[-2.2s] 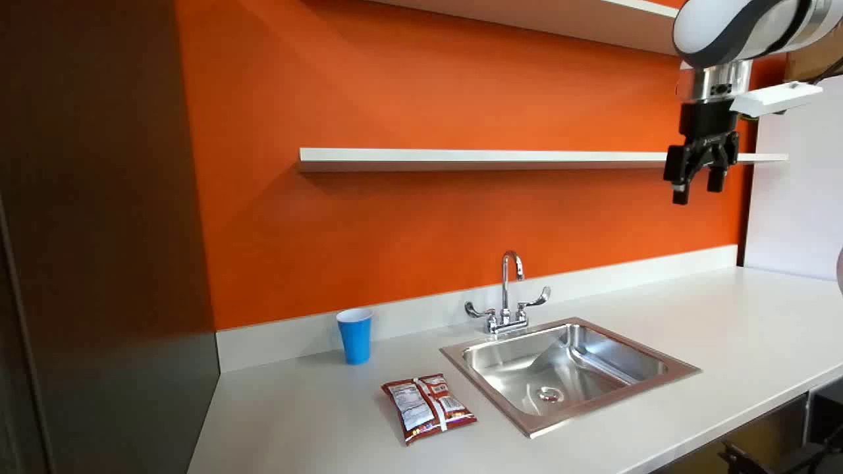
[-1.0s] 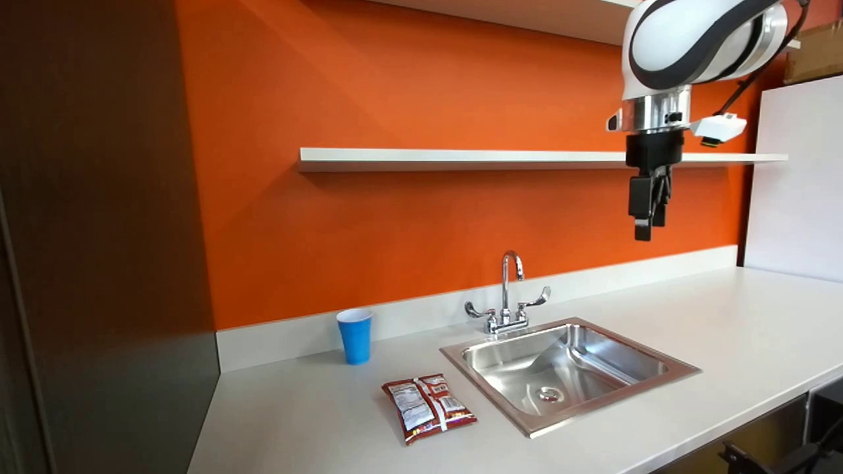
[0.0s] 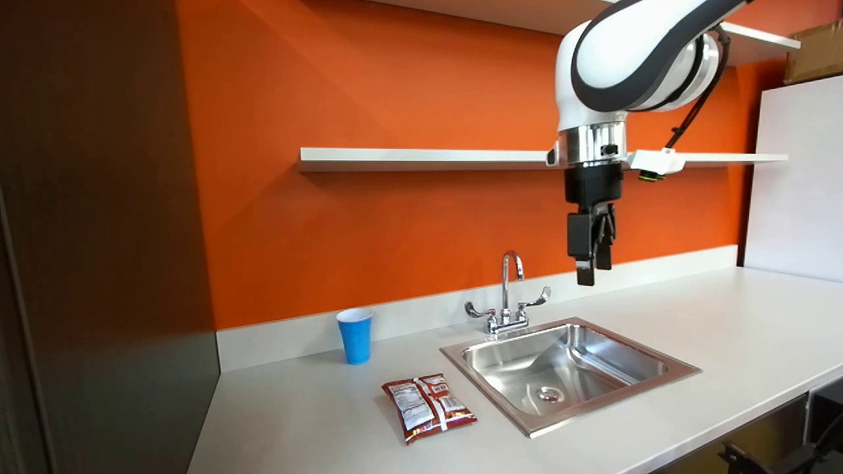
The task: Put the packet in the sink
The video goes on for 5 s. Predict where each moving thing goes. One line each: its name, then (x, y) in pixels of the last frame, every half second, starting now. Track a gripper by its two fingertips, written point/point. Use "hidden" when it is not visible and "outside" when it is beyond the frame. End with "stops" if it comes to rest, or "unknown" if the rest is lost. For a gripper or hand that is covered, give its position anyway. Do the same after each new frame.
gripper: (602, 268)/(588, 283) (567, 297)/(552, 317) (533, 320)/(511, 341) (502, 341)/(475, 362) (480, 352)/(450, 372) (474, 353)/(444, 373) (474, 354)/(443, 374) (464, 370)/(434, 390) (450, 387)/(419, 408) (446, 390)/(414, 409) (445, 394)/(414, 413)

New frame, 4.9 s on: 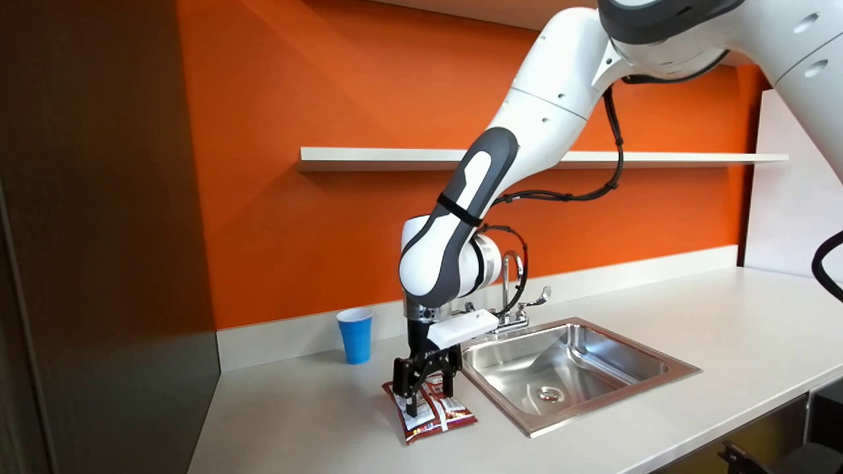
red snack packet: (428, 407) (425, 406) (420, 401) (415, 393) (410, 386) (414, 362) (434, 346) (478, 341) (522, 336) (550, 343) (553, 367)
gripper: (445, 394)/(414, 413) (438, 400)/(419, 412) (423, 393)/(421, 394) (421, 391)/(421, 391) (412, 380)/(411, 381) (409, 354)/(408, 355) (429, 339)/(428, 339) (474, 334)/(474, 334) (522, 334)/(521, 334) (552, 339)/(551, 339) (558, 367)/(558, 368)

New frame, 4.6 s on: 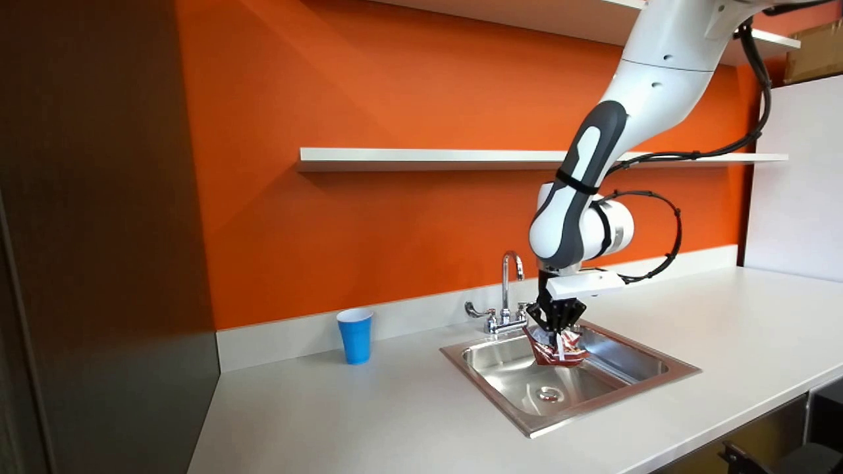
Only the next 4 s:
red snack packet: (556, 345) (552, 372) (549, 397) stops
gripper: (555, 343)/(554, 343) (558, 373)/(557, 373) (553, 400)/(553, 400) (551, 409)/(551, 409) (552, 408)/(546, 410) (547, 389)/(522, 397) (541, 361)/(509, 374) (536, 351)/(504, 366) (536, 343)/(502, 359)

